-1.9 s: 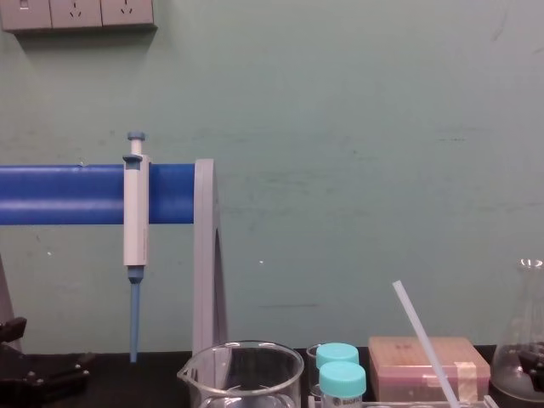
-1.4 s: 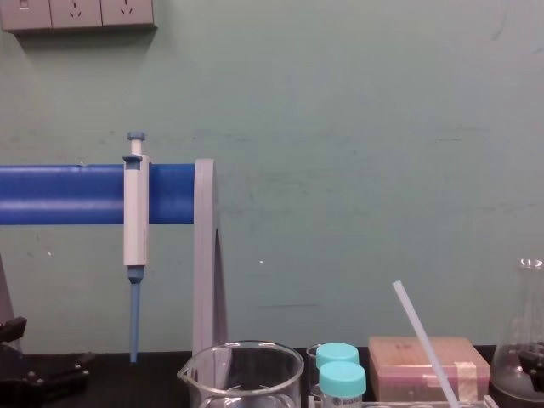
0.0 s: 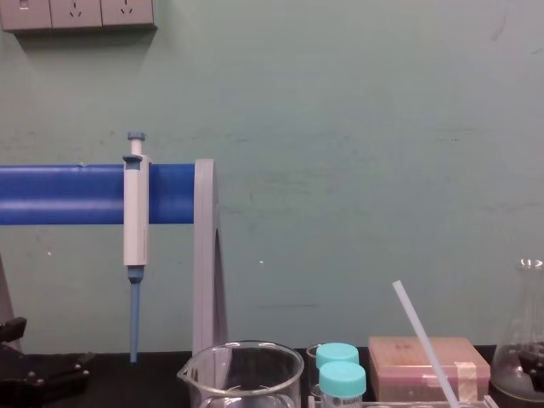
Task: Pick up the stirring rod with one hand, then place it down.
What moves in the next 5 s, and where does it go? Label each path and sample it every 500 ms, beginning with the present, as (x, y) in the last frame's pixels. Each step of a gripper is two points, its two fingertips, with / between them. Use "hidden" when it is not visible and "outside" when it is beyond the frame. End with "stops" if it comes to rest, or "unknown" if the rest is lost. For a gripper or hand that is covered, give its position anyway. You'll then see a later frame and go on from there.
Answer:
translucent white stirring rod: (449, 394) (449, 394) (449, 394) (449, 394) (449, 394) (449, 394) (449, 394) (449, 392) (452, 382) (465, 317) (484, 218)
right gripper: (520, 359)/(542, 344) (488, 323)/(526, 311) (446, 331)/(487, 313) (411, 361)/(451, 334) (391, 367)/(431, 338) (385, 357)/(425, 328) (388, 351)/(419, 328) (400, 344)/(413, 335) (410, 329)/(417, 324) (430, 261)/(438, 256) (458, 158)/(469, 153)

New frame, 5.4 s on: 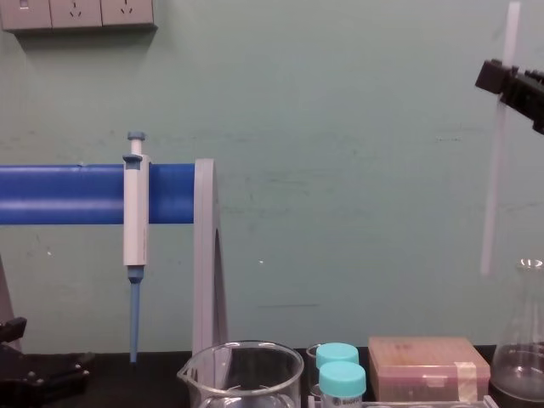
translucent white stirring rod: (499, 139) (492, 149) (487, 159) (485, 162) (484, 165) (479, 170) (475, 176) (475, 197) (476, 228) (476, 263) (472, 307)
right gripper: (481, 76)/(493, 71) (473, 88)/(484, 83) (467, 98)/(478, 94) (465, 101)/(476, 96) (463, 103)/(473, 99) (458, 110)/(468, 105) (454, 116)/(464, 111) (453, 135)/(463, 131) (453, 164)/(462, 160) (451, 197)/(460, 193) (446, 241)/(454, 237)

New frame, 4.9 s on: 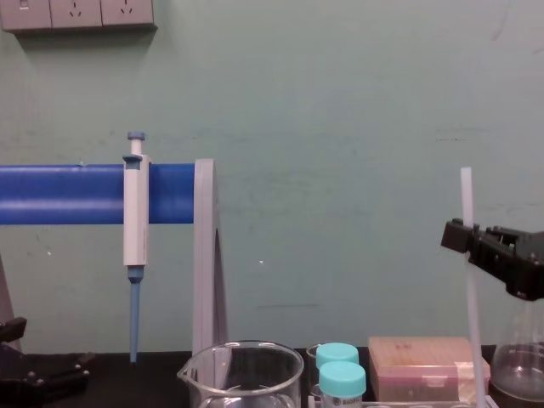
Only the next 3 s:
translucent white stirring rod: (472, 300) (471, 332) (468, 362) (466, 372) (454, 386) (451, 390) (451, 390)
right gripper: (446, 235)/(455, 230) (443, 269)/(451, 263) (439, 302)/(447, 297) (435, 313)/(445, 308) (425, 315)/(447, 303) (420, 309)/(460, 289) (495, 308)/(528, 292)

